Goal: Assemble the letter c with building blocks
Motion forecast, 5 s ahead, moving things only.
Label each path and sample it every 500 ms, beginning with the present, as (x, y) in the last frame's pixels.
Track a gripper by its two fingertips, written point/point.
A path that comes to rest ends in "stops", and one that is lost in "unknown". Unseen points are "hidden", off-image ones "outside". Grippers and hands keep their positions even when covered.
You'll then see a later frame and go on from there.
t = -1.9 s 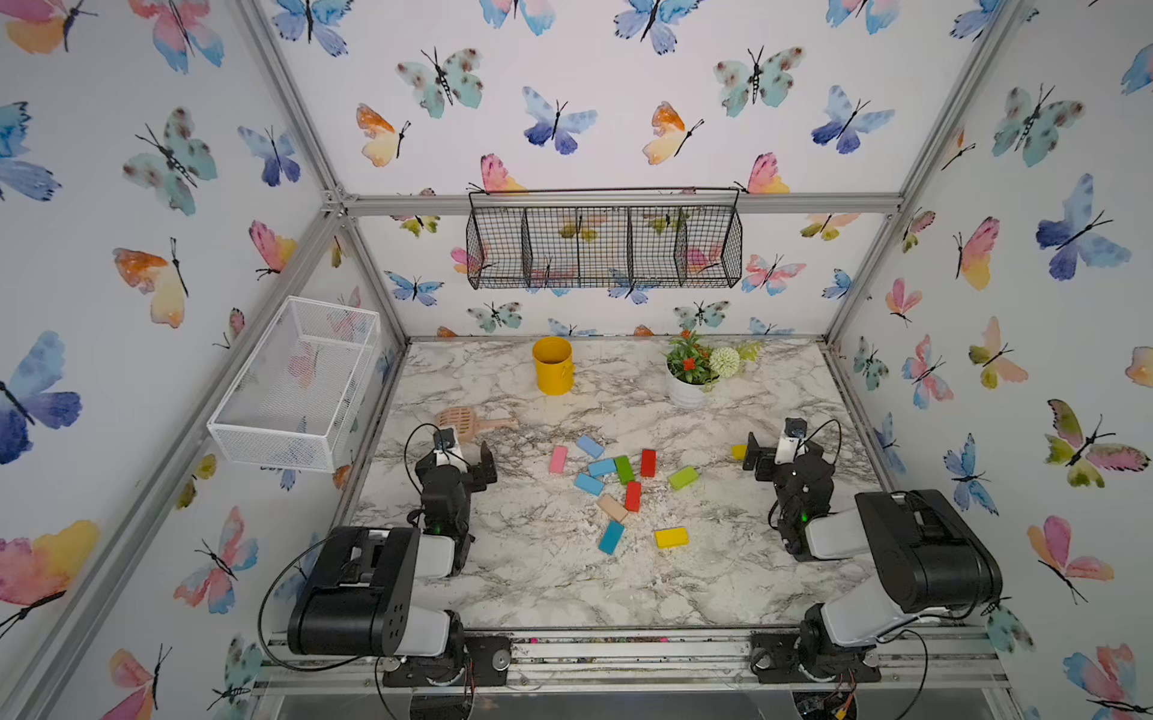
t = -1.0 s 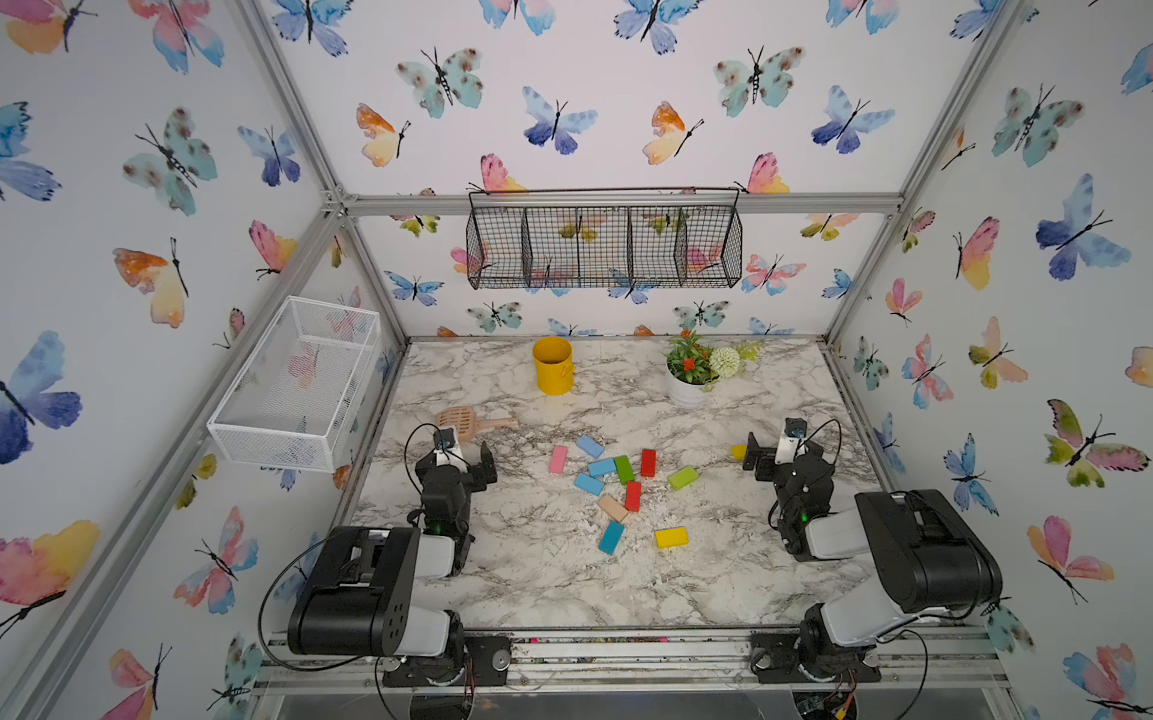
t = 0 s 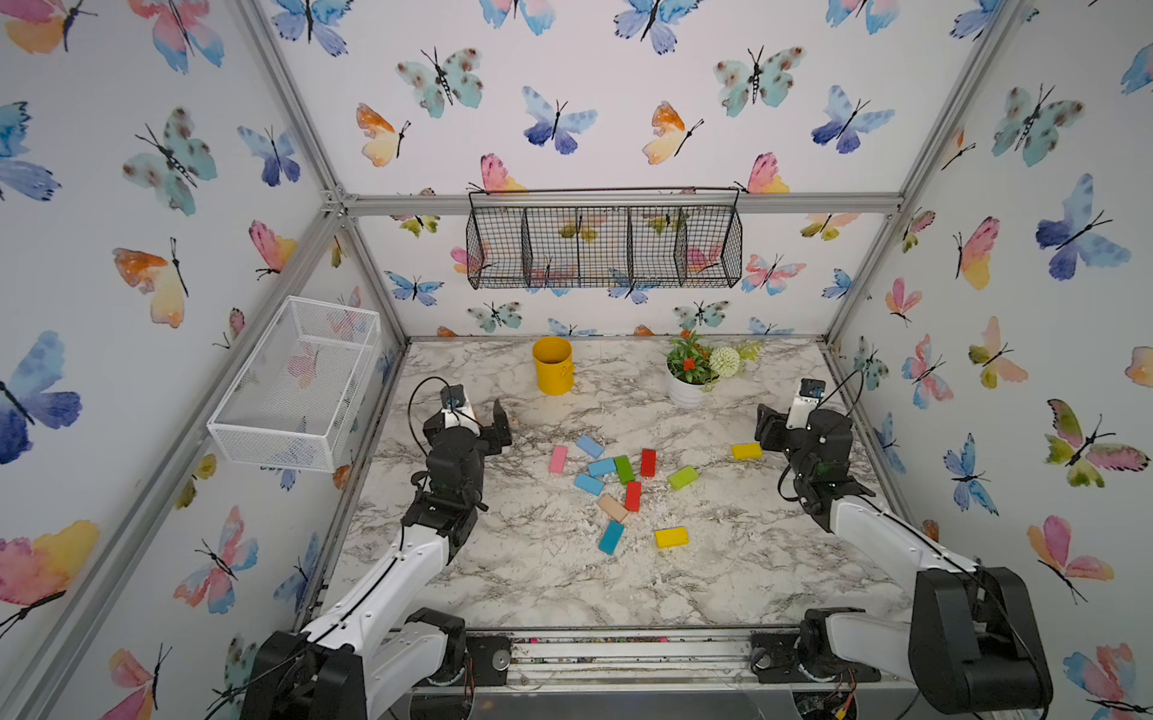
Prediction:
robot's left gripper: (446, 410)/(494, 402) (517, 419)/(560, 424) (549, 439)/(590, 449) (550, 439)/(591, 450) (551, 444)/(592, 455) (551, 444)/(592, 455) (551, 444)/(592, 456) (551, 445)/(593, 457) (553, 448)/(594, 459) stops
robot's right gripper: (762, 406)/(791, 410) (707, 453)/(732, 452) (674, 477)/(705, 465) (672, 482)/(702, 467) (672, 485)/(699, 471) (671, 483)/(691, 469) (675, 495)/(685, 473) (676, 495)/(680, 469) (674, 477)/(685, 446) (679, 469)/(704, 465) (684, 480)/(706, 486)

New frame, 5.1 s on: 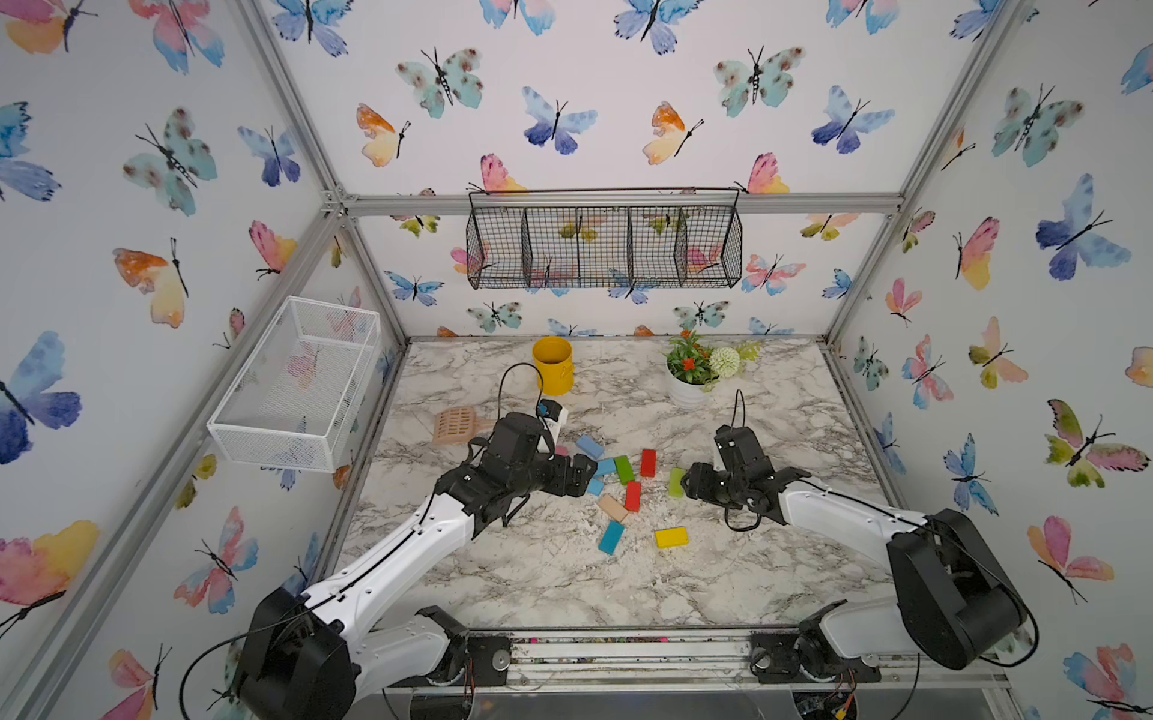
robot's right gripper: (683, 479)/(703, 485) (670, 479)/(691, 486) (659, 477)/(680, 481) (668, 483)/(683, 484) (673, 484)/(686, 484) (680, 480)/(693, 481) (679, 476)/(704, 477) (652, 468)/(675, 470) (637, 456)/(663, 459) stops

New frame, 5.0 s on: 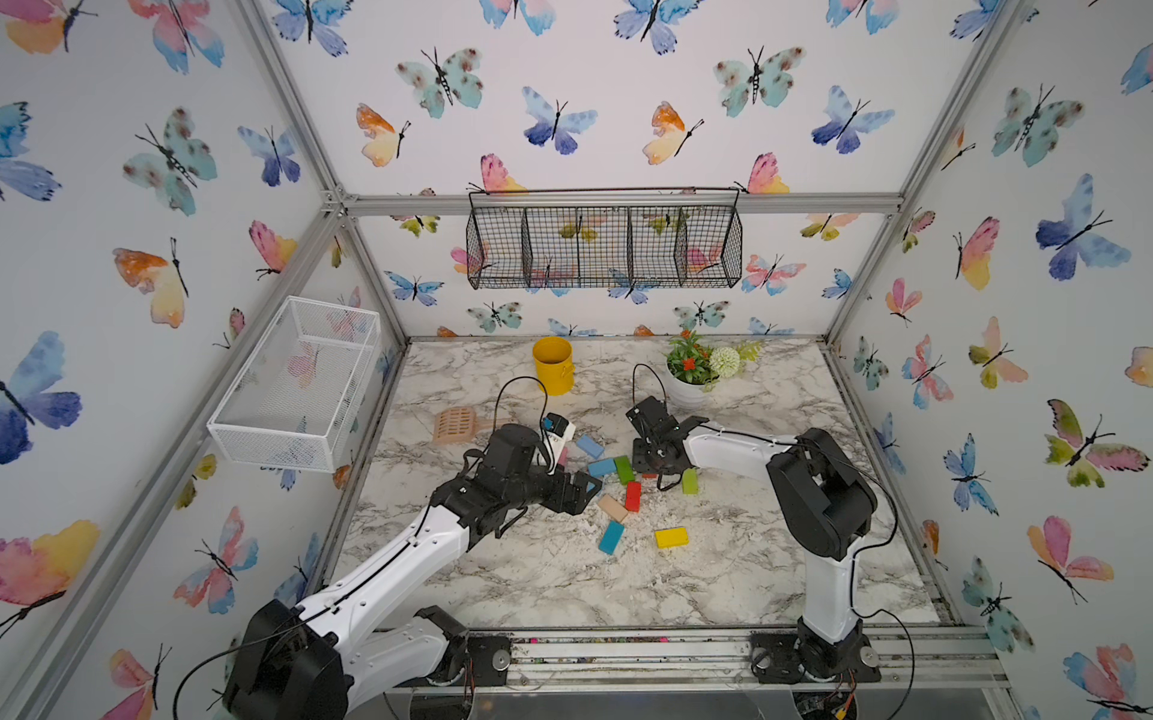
red block: (649, 463) (677, 445) (688, 445) (685, 450) stops
robot's right gripper: (642, 456)/(655, 457) (671, 436)/(684, 437) (681, 436)/(693, 436) (677, 442)/(689, 442) (678, 446)/(690, 446) (678, 447)/(691, 448) (675, 446)/(697, 447) (690, 441)/(719, 445) (732, 450)/(772, 461) stops

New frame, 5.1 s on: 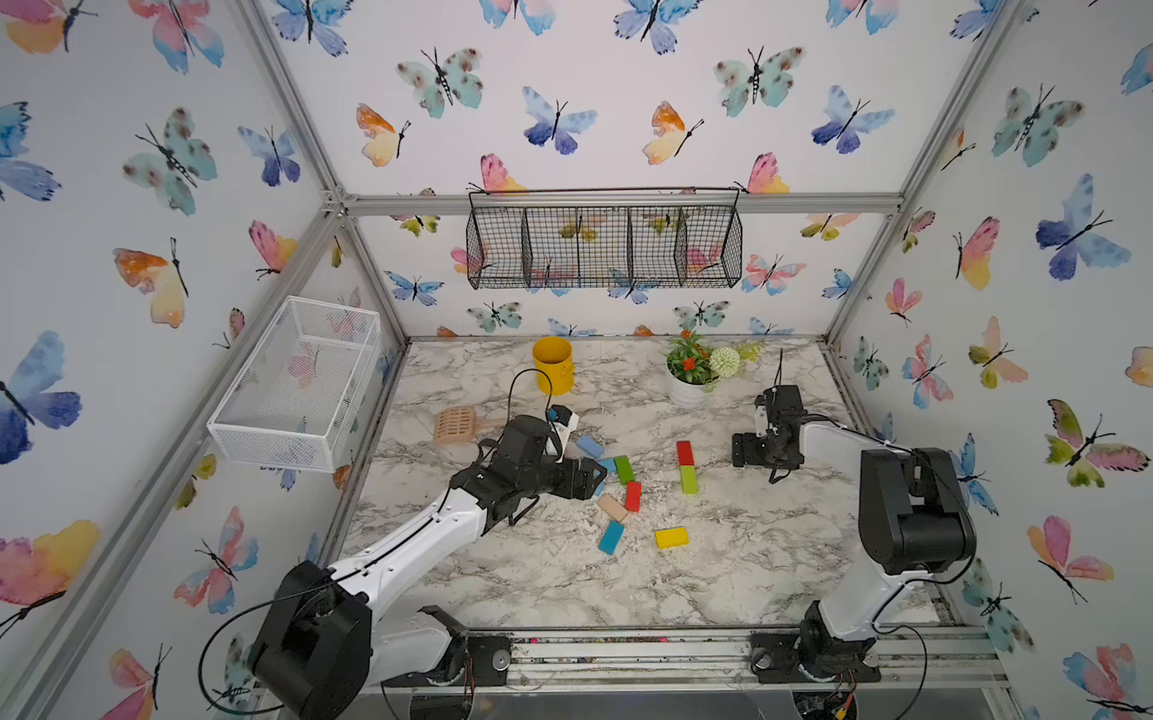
robot's right gripper: (735, 453)/(772, 456) (734, 449)/(763, 450) (729, 444)/(752, 447) (705, 430)/(728, 434) (692, 427)/(714, 430) (687, 422)/(710, 425) (680, 419)/(702, 420) (681, 425)/(703, 427) (683, 421)/(705, 423) (678, 424)/(700, 425) (674, 429)/(697, 430)

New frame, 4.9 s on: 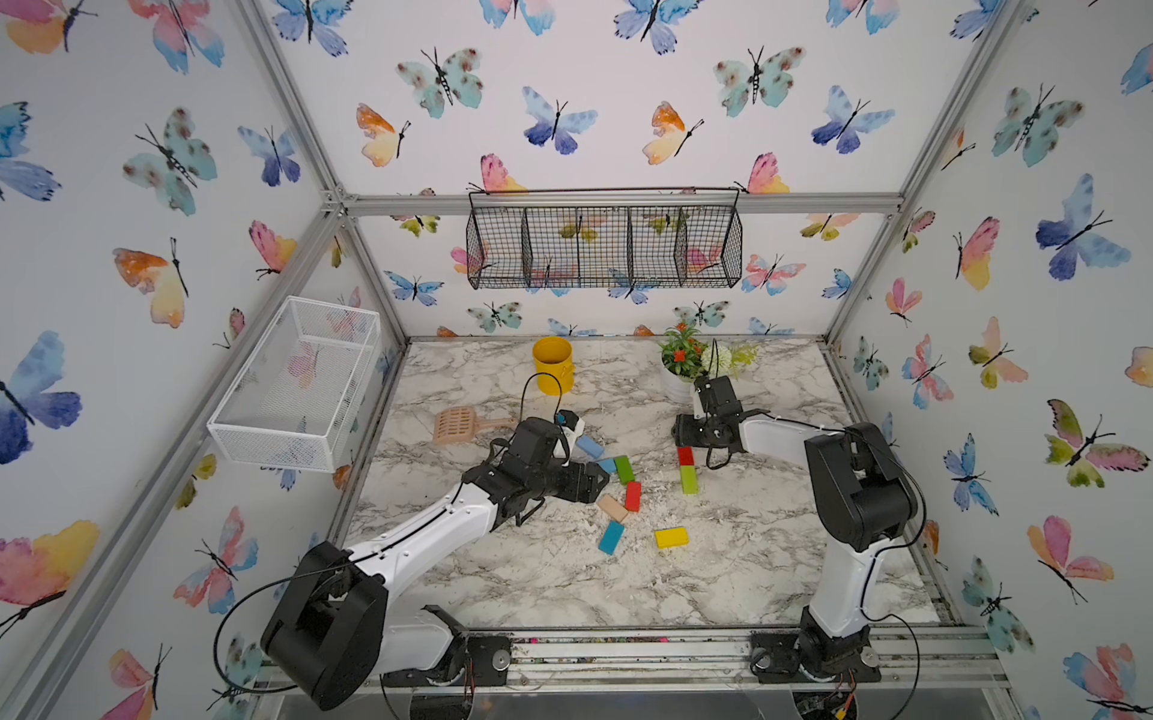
robot's left gripper: (574, 470)/(608, 478) (574, 470)/(607, 478) (574, 470)/(607, 478) (574, 470)/(607, 478) (574, 470)/(607, 478) (574, 470)/(607, 478) (574, 471)/(607, 478) (574, 470)/(607, 478) (574, 471)/(608, 479) (584, 474)/(613, 486) (578, 489)/(607, 504)
robot's right gripper: (674, 428)/(697, 429) (677, 428)/(700, 429) (678, 429)/(701, 429) (677, 430)/(701, 430) (675, 431)/(699, 431) (675, 431)/(701, 431) (672, 432)/(705, 432) (686, 426)/(717, 428) (676, 485)/(706, 488) (660, 510)/(692, 513) (654, 519)/(688, 522)

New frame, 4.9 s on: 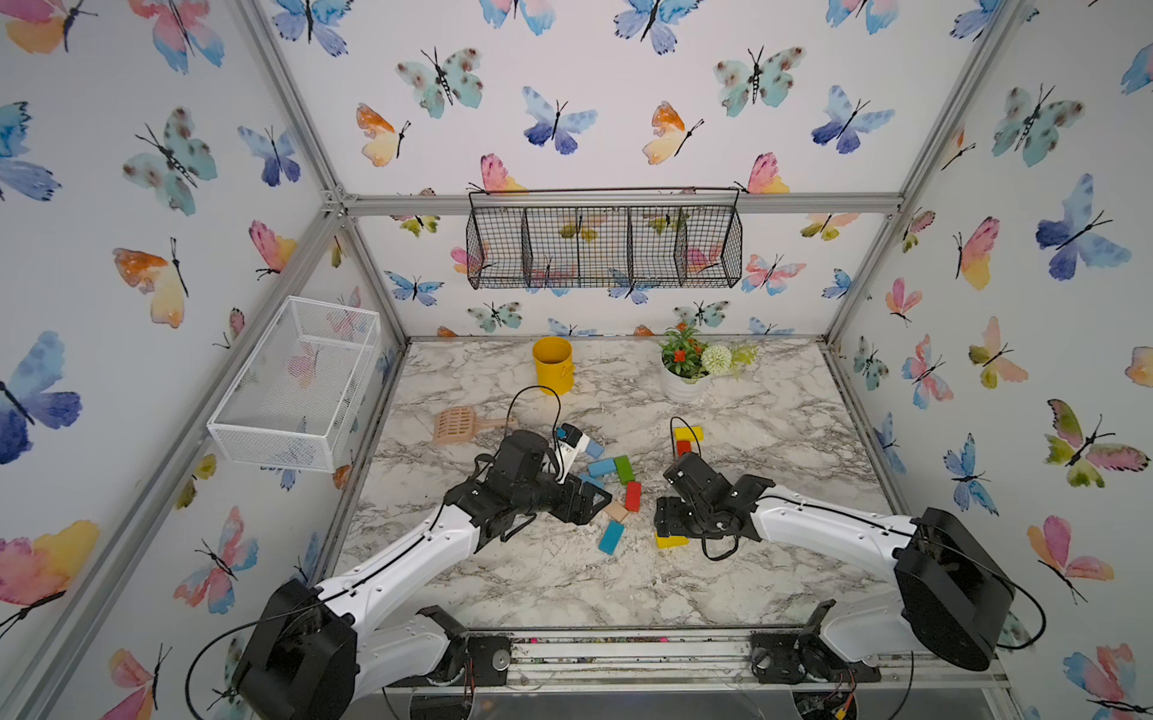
robot's right gripper: (656, 519)/(689, 521) (652, 526)/(689, 526) (653, 534)/(689, 534) (659, 531)/(687, 531) (677, 519)/(706, 518) (705, 501)/(734, 501) (695, 500)/(722, 498) (690, 499)/(716, 498) stops

